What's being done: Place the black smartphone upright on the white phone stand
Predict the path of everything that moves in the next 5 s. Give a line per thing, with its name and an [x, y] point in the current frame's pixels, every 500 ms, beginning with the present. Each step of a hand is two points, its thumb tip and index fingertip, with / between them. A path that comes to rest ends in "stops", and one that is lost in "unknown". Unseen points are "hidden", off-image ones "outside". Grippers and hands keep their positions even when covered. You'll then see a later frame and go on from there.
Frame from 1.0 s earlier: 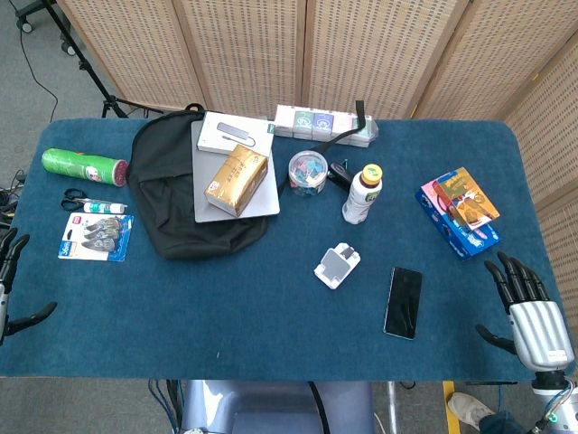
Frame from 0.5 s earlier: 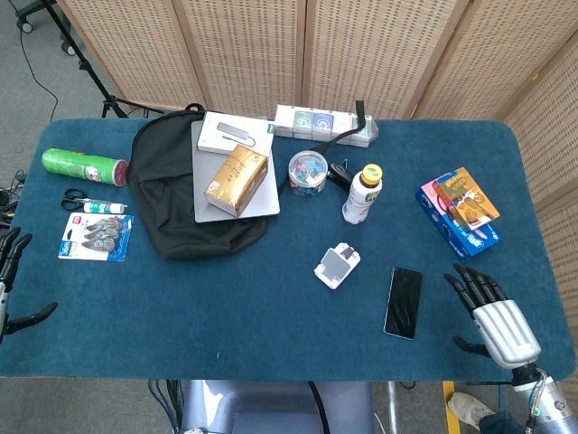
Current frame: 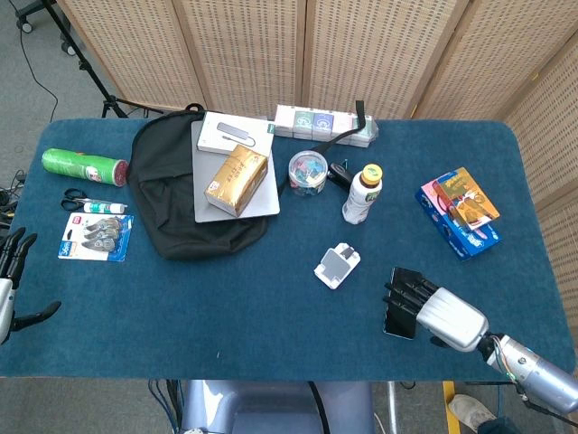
black smartphone: [403, 303] [403, 303] [403, 303] [403, 303] [403, 303] [404, 305] [407, 312] [411, 298] [400, 268] [383, 243] [362, 235]
left robot hand: [61, 302]/[36, 234] [65, 298]/[43, 231] [68, 296]/[48, 230] [68, 296]/[49, 230] [70, 296]/[52, 231] [73, 298]/[55, 232] [74, 298]/[57, 232] [74, 299]/[56, 233] [70, 301]/[50, 233] [66, 302]/[46, 234] [65, 303]/[45, 234]
right robot hand: [431, 340]/[383, 299] [424, 329]/[377, 305] [418, 323]/[370, 304] [417, 320]/[369, 303] [416, 317]/[373, 305] [417, 318]/[378, 307] [419, 323]/[387, 310] [418, 314]/[388, 298] [403, 290]/[373, 272] [384, 267]/[350, 253] [365, 259]/[325, 248]

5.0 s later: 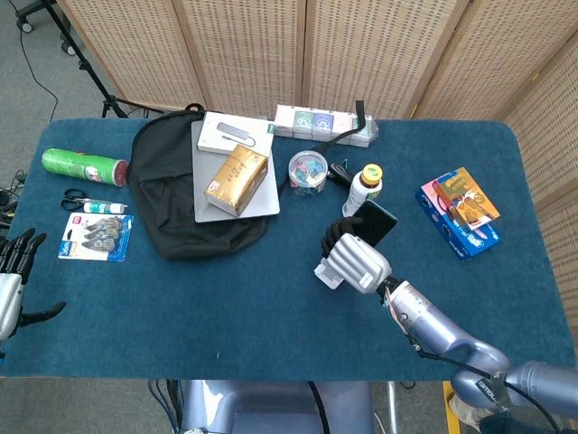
black smartphone: [362, 235] [347, 244] [352, 246] [340, 253] [336, 258] [339, 261] [342, 264] [346, 265] [350, 263] stops
right robot hand: [365, 259]/[325, 248] [359, 259]/[316, 252] [367, 259]/[322, 251] [355, 264]/[310, 259] [353, 266]/[308, 262] [357, 269]/[312, 266] [359, 272]/[314, 269] [364, 273]/[318, 272] [367, 275]/[305, 261] [367, 279]/[301, 264] [374, 280]/[309, 262]

